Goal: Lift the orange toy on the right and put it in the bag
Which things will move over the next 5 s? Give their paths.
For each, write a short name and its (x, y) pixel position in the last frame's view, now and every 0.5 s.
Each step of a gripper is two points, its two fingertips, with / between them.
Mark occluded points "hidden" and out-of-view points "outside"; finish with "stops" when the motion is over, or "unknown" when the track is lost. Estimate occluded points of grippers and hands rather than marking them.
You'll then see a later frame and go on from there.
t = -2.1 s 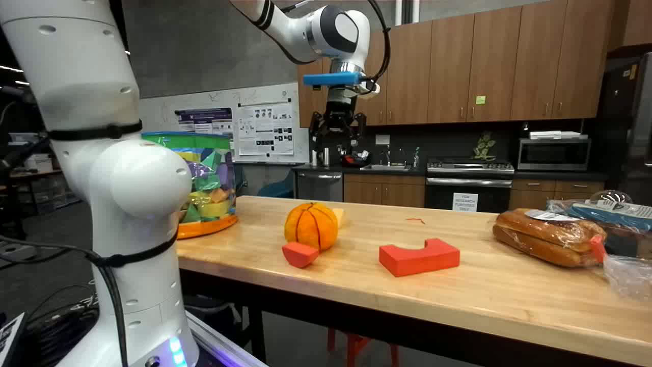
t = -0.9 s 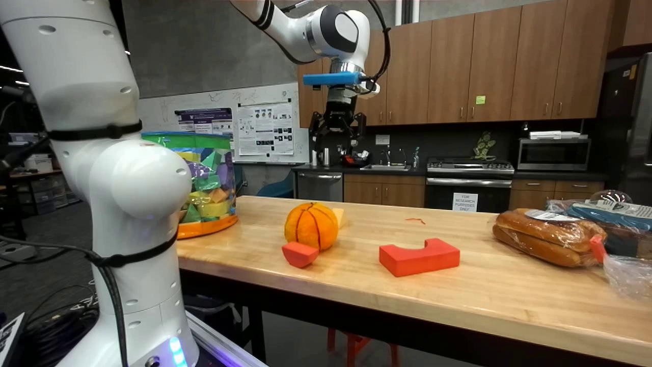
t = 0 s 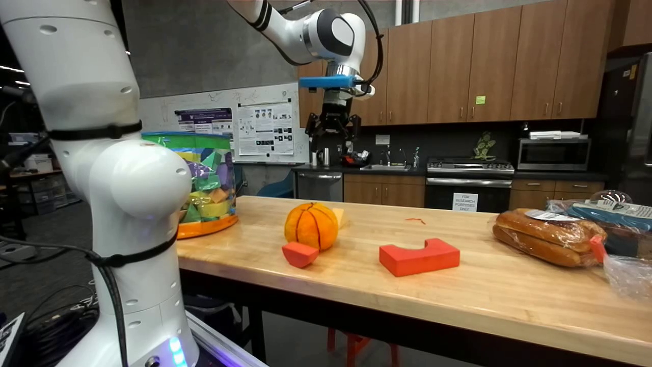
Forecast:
gripper: (342, 157)/(314, 154) (344, 171)/(319, 166) (354, 188)/(333, 181) (364, 199)/(345, 192) (384, 196)/(365, 191) (380, 196)/(361, 191) (371, 197)/(357, 198) (380, 207)/(371, 209) (407, 225)/(401, 224) (415, 231)/(407, 229) (416, 232)/(408, 229)

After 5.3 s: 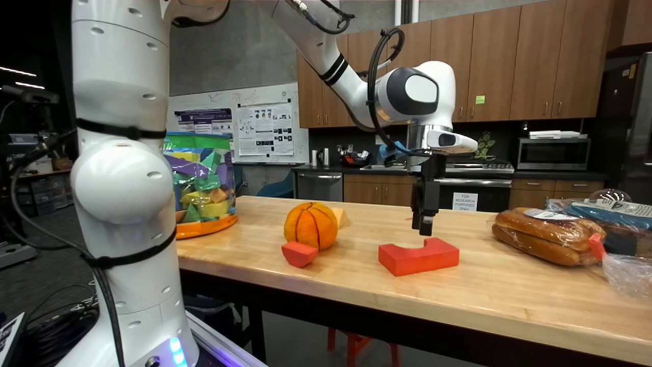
orange-red arch block: (419, 257) (419, 257) (419, 257) (417, 255) (417, 254) (444, 218) (445, 159) (424, 138) (399, 124) (375, 109) (366, 95)
gripper: (426, 235)/(417, 230) (434, 250)/(420, 240) (432, 258)/(414, 247) (426, 265)/(417, 259) (426, 264)/(416, 260) (458, 226)/(446, 226) (465, 161)/(452, 166) (436, 101)/(424, 110) (409, 90)/(399, 102) (387, 98)/(379, 110) (380, 83)/(374, 96)

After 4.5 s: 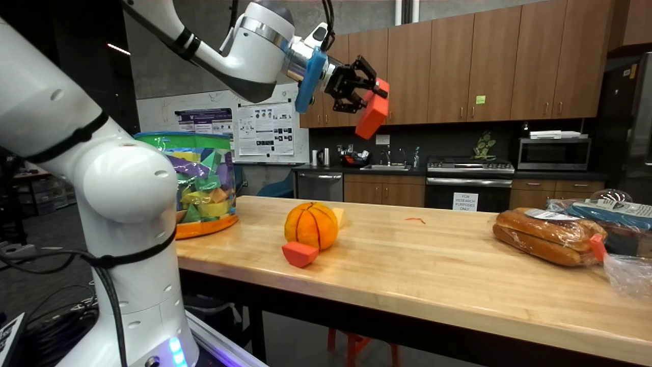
orange-red arch block: (373, 108) (363, 94) (329, 84) (305, 74) (289, 74) (275, 72) (265, 64) (255, 56) (237, 46) (236, 52) (230, 50)
gripper: (387, 97)/(379, 110) (378, 82)/(372, 95) (336, 72)/(332, 84) (315, 60)/(312, 73) (304, 56)/(303, 70) (272, 63)/(273, 77) (259, 53)/(261, 66) (257, 40)/(260, 54) (238, 28)/(241, 42) (243, 42)/(244, 55) (237, 40)/(238, 54)

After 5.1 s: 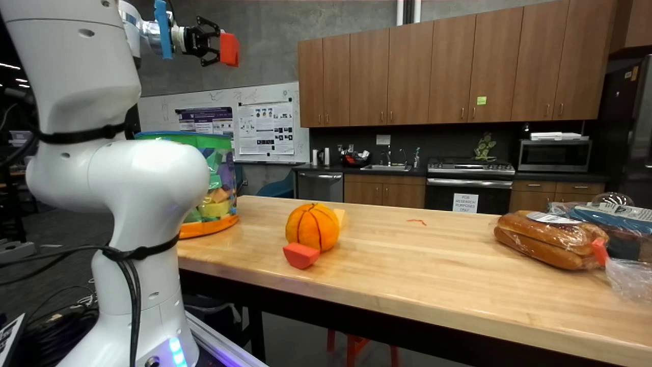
orange-red arch block: (228, 49) (225, 44) (213, 68) (202, 85) (197, 87) (214, 97) (219, 103) (213, 102) (198, 101) (195, 113) (203, 131)
gripper: (236, 38)/(236, 52) (233, 31)/(233, 46) (225, 68)/(223, 79) (214, 79)/(209, 89) (208, 83)/(201, 92) (230, 98)/(221, 105) (246, 110)/(236, 117) (228, 101)/(218, 108) (211, 97)/(203, 106) (201, 106)/(194, 115) (203, 102)/(190, 117)

